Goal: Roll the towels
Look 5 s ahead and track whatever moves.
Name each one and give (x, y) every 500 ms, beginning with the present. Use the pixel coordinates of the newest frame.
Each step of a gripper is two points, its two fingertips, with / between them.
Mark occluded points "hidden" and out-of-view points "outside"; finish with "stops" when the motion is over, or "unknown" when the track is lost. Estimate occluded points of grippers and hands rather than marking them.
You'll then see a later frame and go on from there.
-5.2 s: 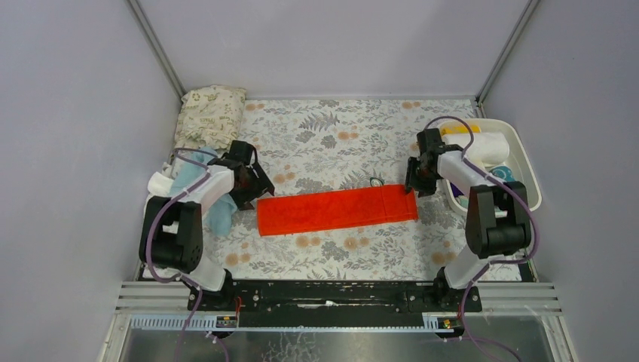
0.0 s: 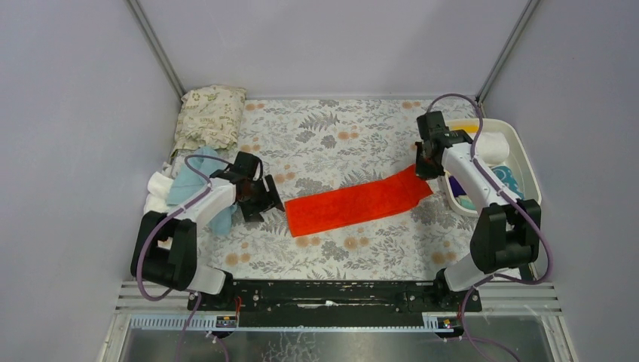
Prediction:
red towel: (359, 203) (343, 207) (330, 210) (329, 211) (328, 212) (327, 213) (327, 213) (327, 212) (324, 213) stops
robot's left gripper: (264, 219)/(283, 209) (282, 219)/(288, 216) (288, 220)/(289, 219) (290, 220)/(291, 219) (290, 220)/(291, 219) (287, 221)/(289, 219) (272, 218)/(281, 213) (306, 214)/(314, 210) (293, 227)/(298, 223) (295, 201)/(304, 193) (287, 209)/(292, 203)
robot's right gripper: (423, 178)/(423, 178) (369, 189)/(369, 189) (320, 200)/(320, 200) (307, 210)/(307, 210) (301, 213)/(301, 213) (297, 213)/(307, 211) (333, 202)/(345, 201) (341, 199)/(350, 200) (350, 212)/(357, 215) (337, 174)/(344, 177) (335, 187)/(341, 192)

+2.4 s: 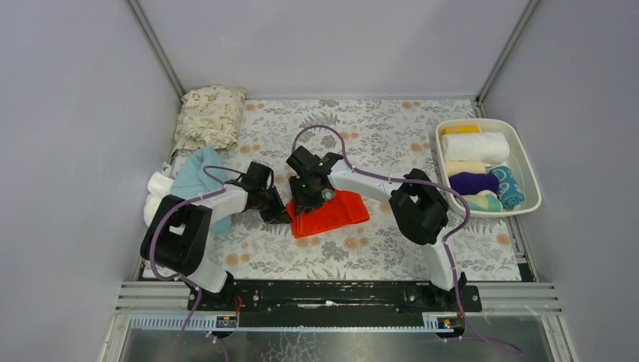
robot's left gripper: (289, 220)/(291, 219) (271, 221)/(279, 216) (305, 208)/(314, 204) (295, 227)/(300, 223) (292, 211)/(301, 203) (289, 208)/(295, 202) (290, 203)/(295, 196) (322, 178)/(336, 173) (310, 164)/(328, 161) (307, 190)/(316, 188) (311, 174)/(327, 173)
robot's right gripper: (296, 214)/(305, 212) (320, 202)/(332, 200) (341, 198)/(350, 200) (350, 212)/(357, 215) (341, 186)/(349, 190) (334, 186)/(341, 191) (342, 194)/(348, 199) (339, 232)/(347, 234) (343, 215)/(349, 214) (338, 233)/(341, 232) (326, 235)/(331, 234)

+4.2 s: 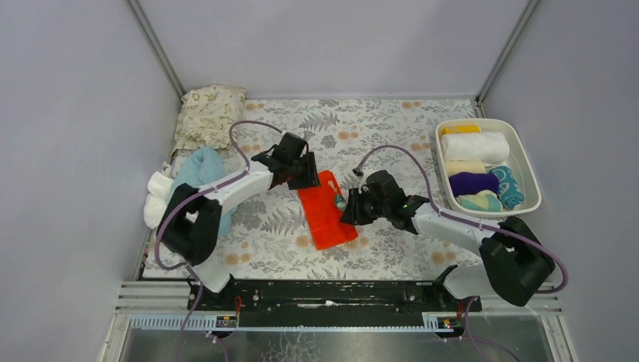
robot's left gripper: (306, 184)/(318, 182) (312, 178)/(322, 177) (304, 164)/(322, 162) (304, 210)/(315, 207) (305, 218)/(313, 216) (294, 215)/(311, 210) (281, 224)/(303, 215) (279, 233)/(301, 223) (279, 237)/(301, 225) stops
robot's right gripper: (341, 220)/(345, 219) (331, 244)/(334, 243) (331, 217)/(337, 216) (331, 217)/(336, 217) (337, 228)/(343, 228) (335, 214)/(347, 206) (337, 221)/(351, 202) (336, 242)/(344, 224) (331, 243)/(337, 228) (317, 237)/(320, 232) (308, 239)/(310, 237)

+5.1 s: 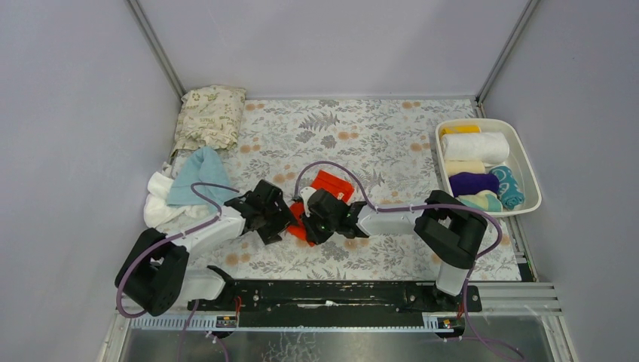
robot's left gripper: (281, 237)/(297, 225) (284, 231)/(292, 225) (285, 227)/(289, 224) (288, 226)/(289, 225) (288, 226)/(289, 225) (275, 226)/(288, 216) (270, 233)/(286, 219) (279, 237)/(292, 223) (287, 232)/(293, 225) (290, 228)/(294, 224) (291, 227)/(295, 223)
robot's right gripper: (308, 239)/(310, 237) (308, 240)/(311, 238) (307, 242)/(309, 241) (300, 252)/(310, 238) (305, 248)/(308, 243) (308, 246)/(308, 246) (310, 240)/(310, 240) (312, 241)/(312, 241) (311, 241)/(311, 241) (313, 236)/(319, 236) (301, 238)/(311, 228)

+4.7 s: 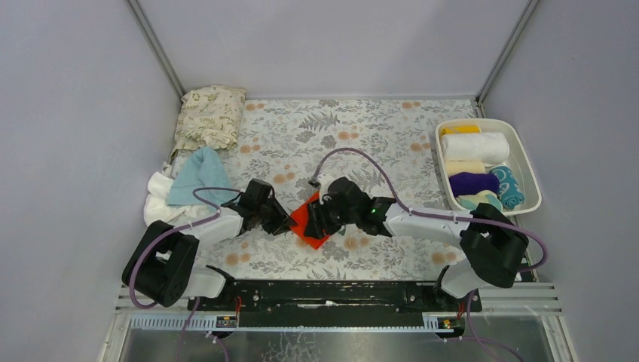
robot's left gripper: (291, 227)/(295, 223) (291, 227)/(295, 223) (291, 227)/(295, 223) (287, 229)/(294, 223) (277, 228)/(291, 215) (282, 232)/(295, 220) (289, 232)/(295, 227) stops
robot's right gripper: (305, 233)/(315, 227) (305, 247)/(313, 236) (307, 247)/(314, 237) (311, 241)/(312, 240) (309, 245)/(309, 245) (312, 244)/(312, 244) (312, 243)/(312, 243) (310, 236)/(319, 232) (304, 251)/(314, 237) (308, 253)/(314, 241) (311, 247)/(312, 246)

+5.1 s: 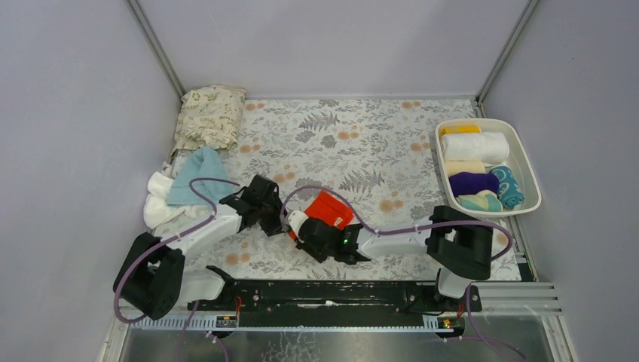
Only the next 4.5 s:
robot's right gripper: (310, 249)/(311, 247) (308, 247)/(308, 246) (312, 245)/(312, 245) (313, 242)/(316, 242) (312, 237)/(324, 229) (303, 251)/(312, 238) (309, 253)/(317, 240) (314, 244)/(315, 243) stops

